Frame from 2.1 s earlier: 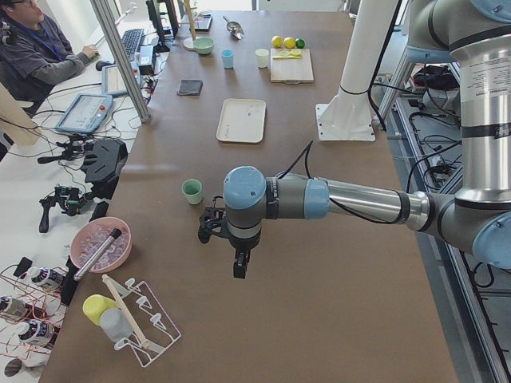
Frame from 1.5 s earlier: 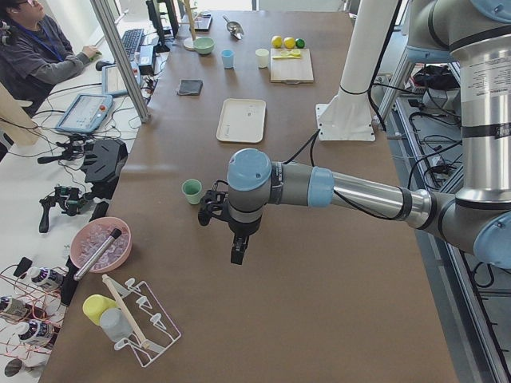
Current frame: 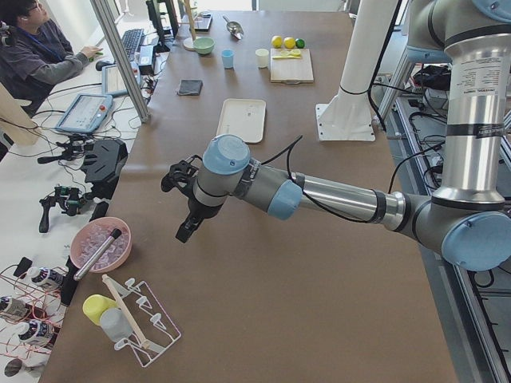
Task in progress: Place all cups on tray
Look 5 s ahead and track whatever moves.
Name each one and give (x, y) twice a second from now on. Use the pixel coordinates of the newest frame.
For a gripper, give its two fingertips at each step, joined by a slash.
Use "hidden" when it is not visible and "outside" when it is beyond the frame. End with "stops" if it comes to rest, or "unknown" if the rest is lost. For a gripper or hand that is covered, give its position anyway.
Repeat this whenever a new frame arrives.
green cup: hidden hidden hidden (192, 191) hidden hidden hidden (221, 125) (223, 125) stops
robot's left gripper: (184, 238)/(203, 215) (180, 222)/(196, 200) (181, 203)/(191, 183) (185, 198)/(193, 181) (193, 201)/(196, 195) (193, 180)/(193, 179) (205, 147)/(205, 146) (216, 131)/(216, 131) (224, 129)/(224, 129) (224, 128)/(227, 118) (207, 132)/(213, 116)
robot's right gripper: outside (246, 6)/outside (238, 25)/(239, 18) (237, 29)/(238, 23) (237, 29)/(237, 23) (237, 29)/(238, 23) (237, 30)/(238, 23) (237, 31)/(237, 24) (237, 34)/(238, 27) (235, 36)/(236, 29) (228, 41)/(229, 34)

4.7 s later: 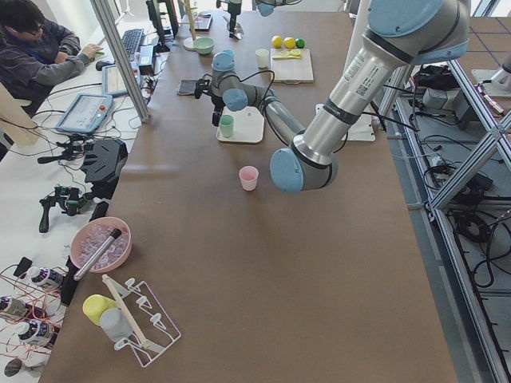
pink cup: (249, 178) (249, 178) (249, 178) (249, 178) (249, 178) (249, 178) (249, 178) (249, 178) (249, 178) (249, 178) (248, 165)
blue cup: (228, 59) (228, 59) (228, 59) (225, 59) (221, 61) (229, 80) (236, 96) stops
robot's left gripper: (216, 126)/(221, 111) (204, 137)/(211, 121) (203, 138)/(211, 122) (203, 138)/(211, 122) (199, 149)/(207, 133) (201, 168)/(211, 150) (202, 167)/(212, 150) (214, 177)/(223, 159) (239, 187)/(245, 168) (248, 190)/(252, 174) (251, 184)/(253, 180)
robot's right gripper: (231, 38)/(232, 30) (227, 45)/(228, 38) (227, 53)/(228, 48) (226, 52)/(226, 52) (222, 54)/(222, 54) (229, 78)/(230, 78) (237, 90)/(237, 89) (226, 82)/(231, 76) (220, 55)/(225, 48) (227, 36)/(229, 29) (233, 30)/(235, 22)

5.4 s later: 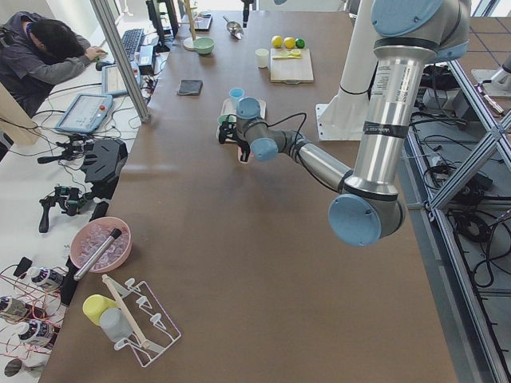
pink cup: (246, 152) (250, 127) (250, 126) (250, 127) (250, 127) (250, 127) (250, 127) hidden hidden hidden hidden
cream cup: (262, 58) (262, 58) (262, 58) (262, 58) (262, 58) (261, 59) (256, 62) (256, 73) (258, 88) (258, 99) (258, 101)
robot's left gripper: (246, 159)/(246, 158) (249, 131)/(250, 130) (251, 128)/(251, 126) (244, 124)/(246, 112) (227, 131)/(232, 115) (225, 132)/(230, 117) (224, 133)/(229, 117) (211, 149)/(218, 133) (196, 170)/(206, 154) stops
robot's right gripper: (245, 28)/(245, 20) (254, 30)/(254, 23) (255, 31)/(255, 24) (258, 39)/(258, 32) (262, 50)/(262, 42) (264, 53)/(264, 51) (260, 55)/(260, 54) (253, 66)/(253, 66) (259, 83)/(259, 83) (258, 91)/(259, 90) (249, 84)/(253, 77)

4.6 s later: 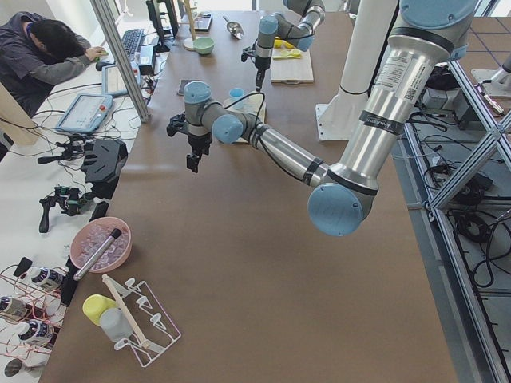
robot's left gripper: (195, 172)/(206, 156) (196, 176)/(205, 158) (191, 218)/(204, 196) (208, 267)/(222, 240) (227, 288)/(237, 258) (236, 294)/(243, 264) (237, 291)/(244, 261) (239, 294)/(246, 264) (238, 293)/(245, 263) stops
robot's right gripper: (258, 92)/(259, 89) (246, 80)/(250, 72) (234, 48)/(236, 38) (234, 16)/(233, 6) (250, 3)/outside (261, 5)/outside (265, 1)/outside stops

